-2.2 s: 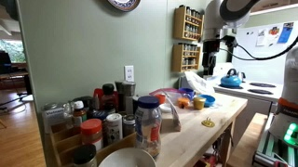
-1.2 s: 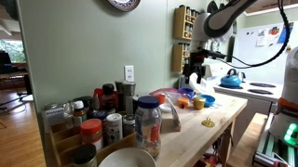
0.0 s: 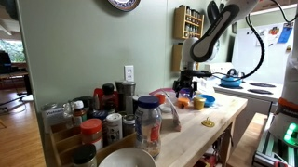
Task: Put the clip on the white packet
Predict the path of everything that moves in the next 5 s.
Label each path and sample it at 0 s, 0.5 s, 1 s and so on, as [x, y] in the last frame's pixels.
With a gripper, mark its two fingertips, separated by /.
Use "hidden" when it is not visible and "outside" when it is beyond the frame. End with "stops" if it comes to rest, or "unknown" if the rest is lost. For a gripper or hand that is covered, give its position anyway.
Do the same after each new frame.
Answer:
small metal clip: [183, 104] [183, 104] [183, 104] [183, 104] [183, 104] [182, 104] [182, 104] [182, 104] [182, 103] [181, 97] [178, 90]
gripper: [190, 97]/[178, 98] [188, 101]/[176, 101] [187, 102]/[176, 102] [187, 103]/[176, 103] [186, 103]/[177, 103] [186, 104]/[178, 103] [184, 103]/[179, 103] [183, 103]/[180, 103] [185, 102]/[181, 102] [183, 97]/[179, 97] [180, 89]/[176, 89]

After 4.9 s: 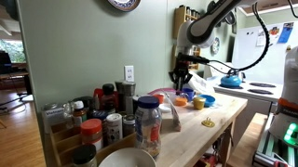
small metal clip: [178, 90] [176, 84] [173, 77] [170, 75] [165, 83] [164, 85] [163, 86] [163, 88] [163, 89] [163, 90] [162, 91]
gripper: [180, 90]/[176, 90] [178, 85]/[174, 84] [177, 81]/[173, 80] [173, 72]/[168, 72] [168, 81]/[163, 81] [167, 82]/[162, 83] [165, 83]/[160, 84] [165, 84]/[160, 85] [165, 85]/[161, 86] [164, 87]/[159, 88] [167, 86]/[158, 89]

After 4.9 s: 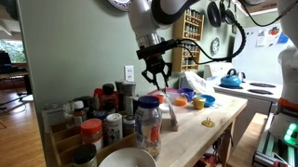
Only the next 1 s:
small metal clip: [163, 91] [154, 92] [154, 92]
gripper: [166, 86]/[159, 89] [170, 79]/[153, 85] [173, 69]/[154, 73]

